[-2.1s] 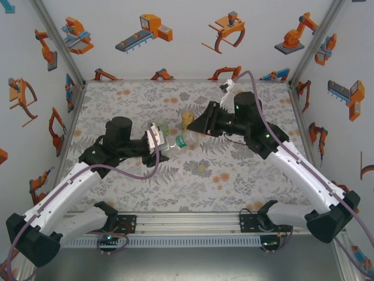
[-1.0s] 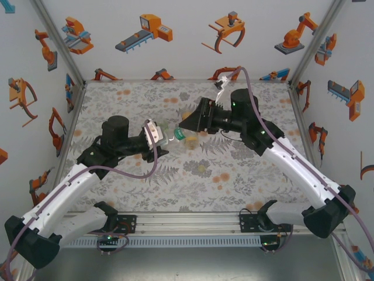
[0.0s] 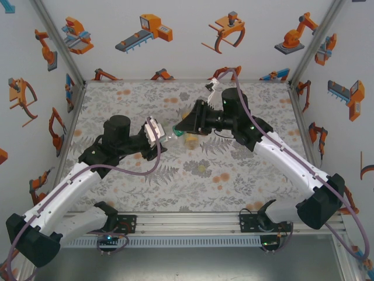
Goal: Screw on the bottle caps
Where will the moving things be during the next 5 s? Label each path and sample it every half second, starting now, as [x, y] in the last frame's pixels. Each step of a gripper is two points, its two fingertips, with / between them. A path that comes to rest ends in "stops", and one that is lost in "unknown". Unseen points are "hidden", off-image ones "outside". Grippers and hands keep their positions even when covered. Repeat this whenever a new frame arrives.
clear bottle with green label and white cap: [169, 138] [179, 144] [210, 144] [228, 123] [232, 107] stops
robot's right gripper: [179, 116]/[184, 118] [186, 120]/[193, 121] [209, 123]/[219, 122] [227, 102]/[236, 102] [232, 85]/[241, 85] [231, 87]/[239, 87] [230, 86]/[239, 86] [229, 87]/[241, 87] [230, 85]/[242, 85] [226, 93]/[239, 92] [201, 108]/[213, 107]

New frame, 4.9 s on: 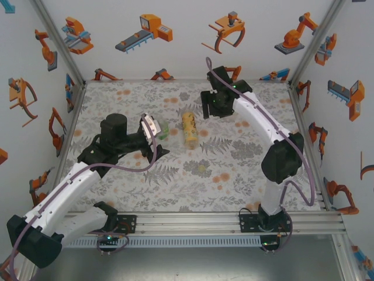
bottle with yellow label: [189, 128] [189, 128] [189, 128] [189, 128] [189, 128] [194, 121] [196, 112] [198, 103] [196, 107] [197, 108] [201, 106]
robot's left gripper: [165, 127]/[172, 145] [162, 123]/[172, 145] [160, 121]/[171, 143] [157, 118]/[169, 139] [156, 117]/[168, 137] [148, 108]/[164, 120] [145, 98]/[159, 108] [168, 100]/[175, 118] [187, 92]/[190, 116] [202, 92]/[203, 117] [209, 94]/[208, 114]
robot's right gripper: [205, 108]/[218, 107] [187, 116]/[204, 116] [183, 123]/[197, 123] [184, 130]/[196, 130] [185, 131]/[195, 130] [189, 128]/[199, 127] [191, 112]/[201, 109] [195, 114]/[203, 105] [195, 124]/[199, 111] [196, 122]/[200, 108] [197, 121]/[201, 107]

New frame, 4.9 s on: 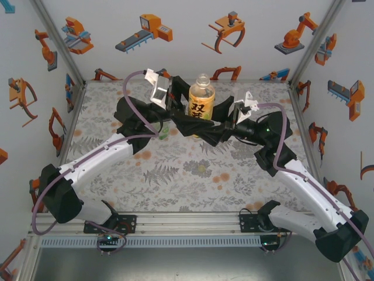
bottle with yellow label: [201, 106] [202, 107] [190, 108] [178, 108] [168, 112] [159, 117] [150, 122] stops
robot's left gripper: [209, 93]/[207, 114] [210, 99]/[209, 115] [210, 101]/[209, 116] [188, 96]/[191, 110] [160, 104]/[165, 114] [154, 116]/[160, 124] [152, 114]/[158, 122] stops
robot's right gripper: [197, 121]/[201, 107] [198, 121]/[202, 107] [198, 125]/[204, 108] [201, 129]/[209, 115] [203, 131]/[210, 127] [200, 145]/[207, 144] [198, 154]/[205, 153] [197, 160]/[204, 159] stops

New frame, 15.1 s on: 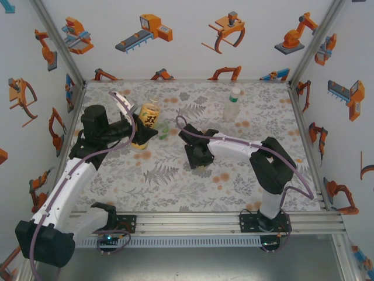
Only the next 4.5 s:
robot's right gripper: [192, 159]/[201, 157] [192, 160]/[201, 158] [194, 160]/[203, 157] [196, 157]/[206, 156] [195, 156]/[204, 155] [196, 158]/[206, 157] [197, 158]/[207, 157] stops

